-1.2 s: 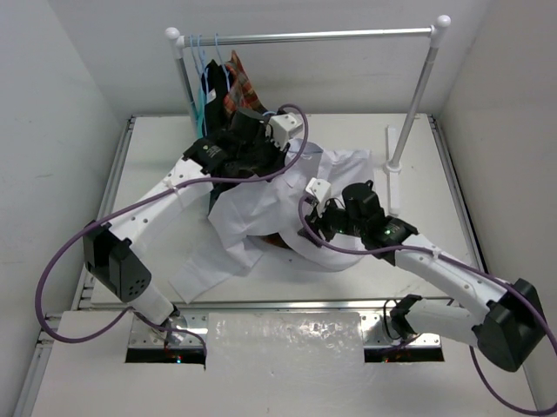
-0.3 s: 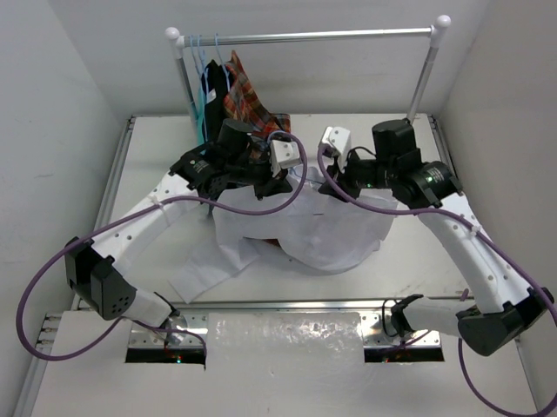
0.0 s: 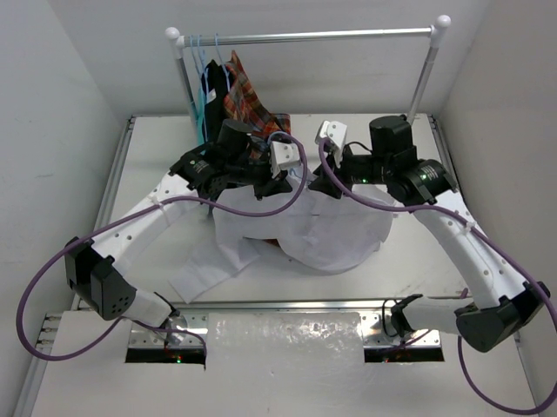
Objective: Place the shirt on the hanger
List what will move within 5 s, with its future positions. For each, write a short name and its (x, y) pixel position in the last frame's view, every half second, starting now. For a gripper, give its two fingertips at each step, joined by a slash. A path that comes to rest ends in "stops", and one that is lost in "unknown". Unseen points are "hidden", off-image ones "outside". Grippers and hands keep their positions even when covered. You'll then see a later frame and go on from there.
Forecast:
white collared shirt: (292, 228) (292, 228) (292, 228) (294, 229) (298, 228) (305, 228) (316, 226) (360, 215) (382, 157) (380, 154) (374, 151)
light blue hanger: (301, 180) (300, 180) (299, 182) (306, 182) (318, 181) (334, 185) (365, 190) (411, 175) (423, 109) (422, 89) (412, 81)
robot's left gripper: (292, 189)/(292, 189) (292, 191)/(292, 191) (291, 193)/(291, 194) (290, 196)/(290, 196) (276, 181)/(277, 187) (273, 183)/(273, 187) (271, 164)/(281, 196) (266, 153)/(283, 180) (250, 146)/(273, 172) (250, 147)/(273, 172) (246, 152)/(269, 176)
robot's right gripper: (309, 185)/(312, 177) (299, 182)/(303, 170) (295, 185)/(298, 174) (298, 192)/(298, 192) (328, 190)/(328, 190) (343, 194)/(343, 194) (381, 193)/(381, 193) (436, 196)/(436, 196) (448, 119)/(448, 119) (429, 94)/(429, 94) (417, 79)/(417, 79)

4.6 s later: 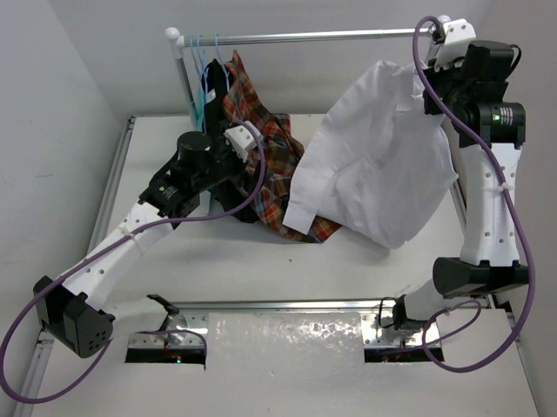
white collared shirt: (379, 156) (373, 150) (361, 148) (363, 148) (366, 147) (367, 146) (367, 144) (371, 143) (376, 143) stops
light blue hanger: (421, 88) (410, 79) (393, 80) (393, 81) (394, 82) (394, 82) (394, 80) (397, 76) (396, 77) (395, 81) (396, 82)
robot's left gripper: (250, 147)/(273, 172) (246, 153)/(269, 178) (245, 166)/(266, 193) (245, 202)/(256, 233) (234, 226)/(242, 256) (224, 227)/(235, 255) (217, 224)/(232, 250) (212, 223)/(228, 248) (212, 220)/(229, 244) (206, 222)/(225, 244) (200, 220)/(221, 241)
robot's right gripper: (426, 91)/(426, 91) (416, 77)/(416, 77) (396, 90)/(396, 90) (388, 117)/(426, 108) (378, 202)/(411, 198) (353, 216)/(357, 215) (316, 159)/(326, 159) (340, 121)/(354, 122) (328, 141)/(354, 134) (332, 207)/(357, 197) (350, 238)/(378, 235)

